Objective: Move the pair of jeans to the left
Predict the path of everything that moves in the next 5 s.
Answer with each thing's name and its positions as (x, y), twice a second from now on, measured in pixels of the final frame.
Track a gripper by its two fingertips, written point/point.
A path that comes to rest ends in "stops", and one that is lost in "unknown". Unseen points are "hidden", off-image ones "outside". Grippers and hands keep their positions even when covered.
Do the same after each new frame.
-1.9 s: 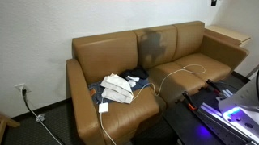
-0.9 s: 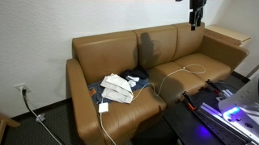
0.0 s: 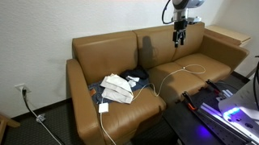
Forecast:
gripper: (182, 44)/(177, 47) (177, 49)/(172, 51) (175, 54)/(171, 57) (171, 65)/(168, 68) (171, 66)/(168, 69) (159, 72)/(155, 75) (152, 76)/(148, 80) (150, 76)/(145, 80) (149, 79)/(144, 83) stops

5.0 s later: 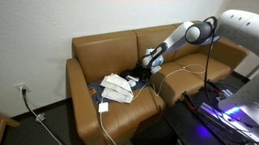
gripper: (149, 79)/(144, 83) (151, 79)/(146, 81) (151, 79)/(146, 81) (151, 83)/(146, 84) (150, 84)/(145, 85) (152, 83)/(146, 85) (151, 82)/(146, 84) (152, 86)/(146, 86) (151, 86)/(145, 86) (149, 85)/(143, 85) (147, 83)/(144, 84)

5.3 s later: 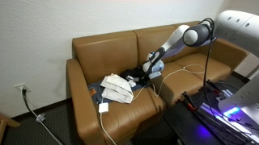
blue jeans: (117, 88) (117, 88) (117, 87) (118, 87) (118, 86) (117, 85) (114, 84) (112, 85) (111, 85) stops
folded off-white cloth: (117, 89) (115, 90) (114, 91) (112, 92) (112, 92) (111, 94) (108, 95) (107, 95) (106, 95) stops
black garment: (135, 74) (134, 75) (133, 75) (133, 76) (134, 77) (133, 78) (133, 81) (132, 83) (130, 85) (129, 86) (128, 87)
small white sock: (132, 81) (129, 80) (126, 80) (123, 80) hidden hidden hidden hidden hidden hidden hidden
gripper: (146, 83)/(144, 84) (145, 83)/(144, 83) (138, 82)/(138, 82) (126, 84)/(126, 85) (119, 85)/(118, 86) (115, 83)/(115, 84) (99, 79)/(99, 80) (99, 80)/(99, 80) (93, 78)/(93, 79) (88, 75)/(88, 76) (88, 74)/(88, 74)

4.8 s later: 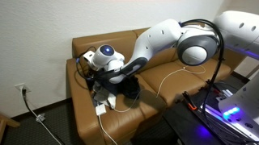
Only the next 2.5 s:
gripper: (88, 74)/(88, 75) (88, 74)/(88, 74) (89, 72)/(89, 72) (89, 70)/(88, 71) (90, 71)/(87, 77) (93, 72)/(88, 82)

